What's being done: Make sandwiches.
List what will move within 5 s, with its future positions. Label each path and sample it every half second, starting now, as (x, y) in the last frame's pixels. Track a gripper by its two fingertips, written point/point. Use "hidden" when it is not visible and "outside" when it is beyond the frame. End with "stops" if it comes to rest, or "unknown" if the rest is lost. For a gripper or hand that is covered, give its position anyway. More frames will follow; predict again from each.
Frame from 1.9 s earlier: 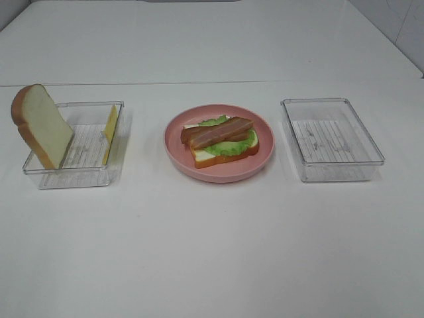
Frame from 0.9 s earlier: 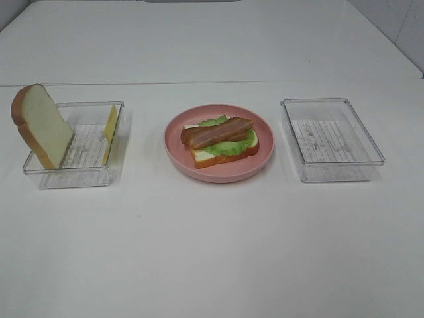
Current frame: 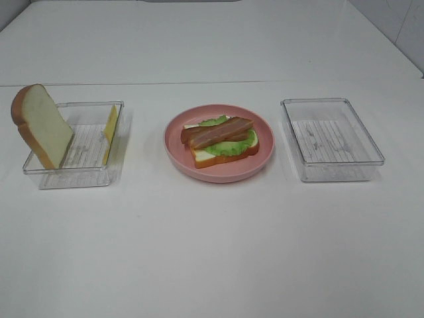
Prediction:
left gripper: outside outside outside outside (22, 84)/(94, 74) (50, 109)/(118, 104) (73, 123)/(135, 120) (85, 127)/(144, 122) (89, 132)/(148, 125) (99, 132)/(140, 128) (111, 132)/(124, 131)

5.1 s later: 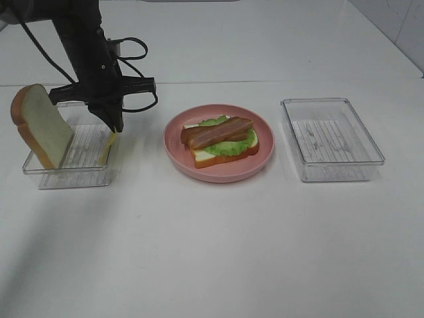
yellow cheese slice: (111, 138) (115, 120) (145, 93) (193, 94) (233, 105) (240, 121) (232, 133) (222, 135) stops
left gripper: (115, 132)/(120, 131) (114, 112)/(120, 112) (141, 82)/(147, 82) (188, 80)/(194, 79) (229, 89)/(234, 87) (231, 110)/(236, 109) (216, 130)/(221, 129) (203, 132)/(215, 130) (189, 124)/(231, 118) (159, 93)/(216, 88) (95, 55)/(158, 50)

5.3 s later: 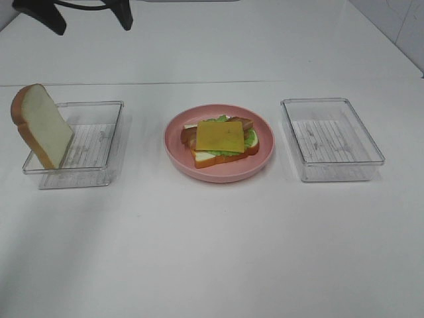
white bread slice: (42, 126) (42, 126) (42, 126) (42, 126) (42, 126) (41, 126) (44, 96) (110, 61) (164, 69) (200, 98) (225, 120)
left gripper: (62, 34)/(128, 30) (23, 56)/(64, 48) (0, 80)/(36, 70) (2, 110)/(56, 100) (11, 126)/(57, 119) (20, 125)/(48, 123) (24, 91)/(49, 91) (92, 55)/(113, 54) (147, 64)/(166, 62) (184, 93)/(201, 90) (206, 116)/(227, 110)

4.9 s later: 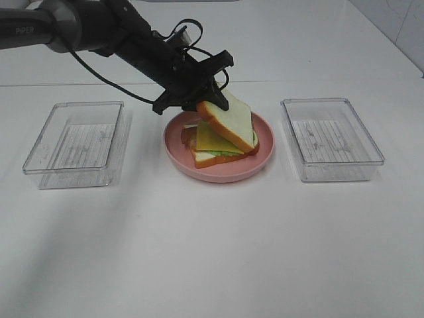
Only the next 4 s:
white bread slice: (227, 119) (220, 122) (214, 124) stops
left gripper: (211, 115)/(227, 110) (194, 120)/(228, 110) (173, 115)/(223, 104) (142, 80)/(198, 78) (101, 46)/(158, 45) (0, 69)/(29, 62) outside outside outside

